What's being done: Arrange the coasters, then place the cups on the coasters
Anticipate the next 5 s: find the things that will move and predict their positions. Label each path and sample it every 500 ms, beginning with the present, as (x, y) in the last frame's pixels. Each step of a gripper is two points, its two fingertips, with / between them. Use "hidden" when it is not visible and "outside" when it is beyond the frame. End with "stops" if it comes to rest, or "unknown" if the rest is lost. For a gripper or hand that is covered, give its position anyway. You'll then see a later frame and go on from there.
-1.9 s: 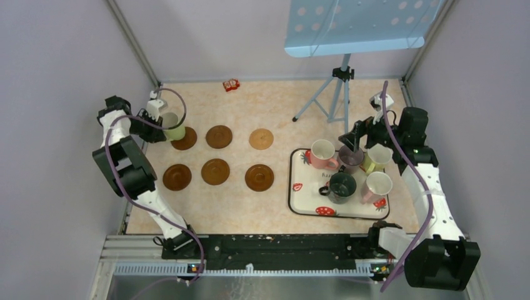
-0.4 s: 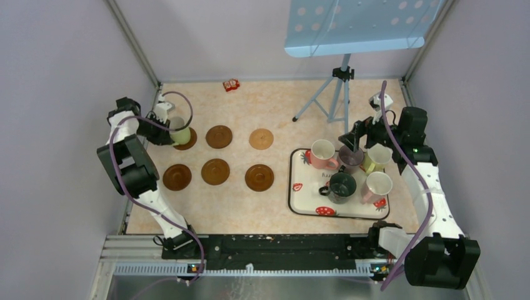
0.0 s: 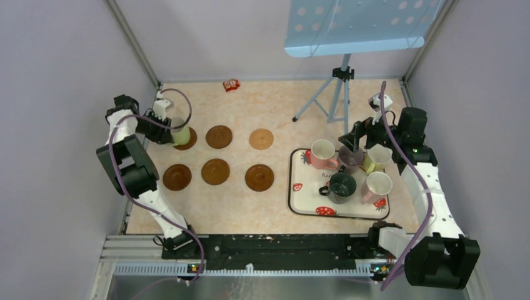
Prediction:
dark green mug: (340, 187) (340, 187) (340, 187) (340, 187) (340, 187) (340, 187) (340, 188) (328, 192) (292, 154) (231, 128) (209, 131)
robot's left gripper: (167, 137)/(173, 141) (160, 129)/(175, 139) (184, 104)/(200, 120) (254, 131)/(266, 149) (302, 175)/(308, 197) (319, 185)/(324, 200) (324, 190)/(327, 197) (317, 195)/(318, 198) (284, 164)/(285, 167) (222, 138)/(224, 140) (202, 140)/(205, 142)
robot's right gripper: (339, 137)/(357, 127) (340, 137)/(357, 126) (340, 137)/(358, 125) (342, 135)/(362, 127) (348, 133)/(368, 128) stops

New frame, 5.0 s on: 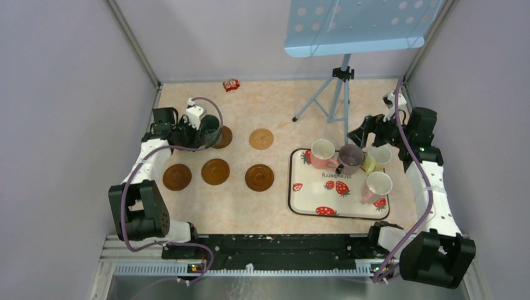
robot's left gripper: (202, 141)/(204, 142) (205, 139)/(208, 141) (208, 142)/(210, 143) (208, 140)/(211, 141) (209, 140)/(211, 141) (206, 138)/(214, 142) (198, 121)/(214, 131) (246, 115)/(260, 133) (264, 130)/(278, 147) (258, 129)/(275, 144) (257, 129)/(274, 144)
robot's right gripper: (349, 133)/(368, 128) (348, 134)/(366, 128) (347, 134)/(366, 129) (347, 135)/(365, 129) (347, 135)/(365, 129) (346, 135)/(364, 129) (346, 135)/(364, 129) (348, 134)/(366, 129) (344, 143)/(354, 136) (341, 149)/(343, 147) (337, 155)/(339, 153)

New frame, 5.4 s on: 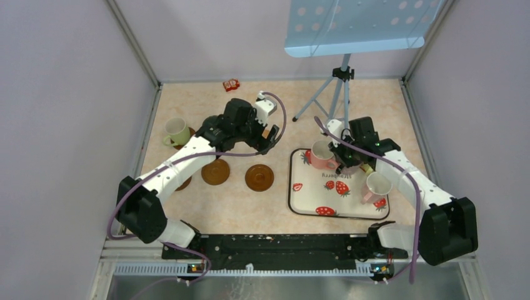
pink mug: (323, 154) (323, 158) (323, 160) (323, 160) hidden hidden hidden hidden (325, 152) (314, 141) (279, 134)
robot's left gripper: (257, 130)/(274, 144) (257, 131)/(274, 145) (259, 133)/(276, 147) (283, 153)/(295, 171) (309, 166)/(326, 182) (308, 160)/(327, 174) (305, 165)/(318, 176) (312, 166)/(321, 174) (314, 164)/(316, 166) (301, 155)/(303, 157) (264, 133)/(266, 134)
robot's right gripper: (337, 160)/(338, 159) (333, 165)/(334, 164) (324, 171)/(325, 168) (338, 145)/(349, 135) (354, 125)/(374, 121) stops

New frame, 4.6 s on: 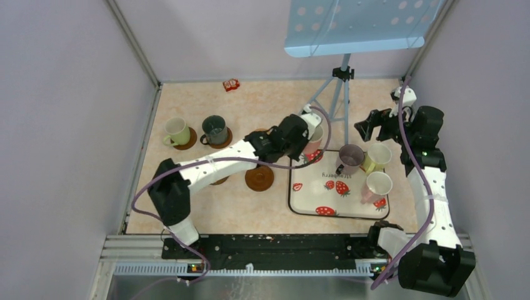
pink mug: (311, 138) (274, 133) (258, 124) (258, 126) stops
robot's left gripper: (299, 146)/(301, 148) (261, 137)/(263, 139) (252, 132)/(254, 133) (253, 138)/(255, 139) (253, 139)/(255, 140) (249, 137)/(260, 143) (241, 128)/(259, 139) (281, 145)/(293, 163) (328, 163)/(338, 183) (335, 165)/(344, 179) (331, 166)/(332, 169)
robot's right gripper: (357, 124)/(377, 118) (355, 125)/(375, 119) (354, 127)/(374, 120) (354, 127)/(374, 120) (354, 127)/(374, 120) (354, 127)/(373, 120) (353, 127)/(372, 120) (354, 130)/(374, 124) (381, 117)/(403, 119) (379, 118)/(400, 120) (378, 119)/(399, 120)

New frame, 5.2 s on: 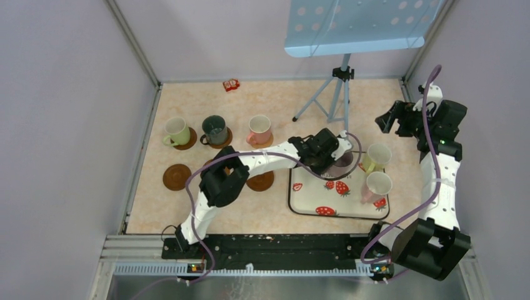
purple mug with black handle: (340, 157) (328, 169) (328, 168) (317, 158) (286, 144) (233, 150) (181, 155) (162, 167) (164, 167) (168, 168) (171, 170)
robot's left gripper: (322, 170)/(324, 172) (308, 176)/(312, 181) (312, 173)/(316, 179) (307, 171)/(309, 173) (271, 153)/(273, 156) (219, 161)/(220, 163) (171, 172)/(173, 173) (155, 183)/(158, 184) (156, 181)/(159, 183) (161, 182)/(163, 183) (163, 184)/(165, 185)
robot's right gripper: (377, 119)/(398, 120) (376, 120)/(397, 121) (376, 120)/(396, 121) (375, 121)/(395, 121) (371, 124)/(389, 123) (370, 124)/(388, 123) (368, 126)/(385, 125) (362, 130)/(380, 127) stops

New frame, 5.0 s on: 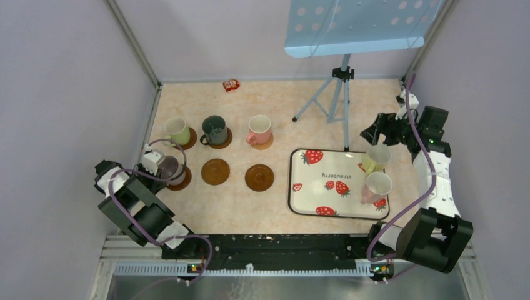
robot's left gripper: (163, 184)/(165, 185) (159, 181)/(170, 187) (147, 163)/(165, 174) (190, 144)/(199, 158) (211, 165)/(213, 170) (214, 156)/(216, 158) (216, 156)/(217, 157) (216, 155)/(217, 157) (216, 156)/(217, 158) (215, 157)/(217, 161) (237, 135)/(242, 146)

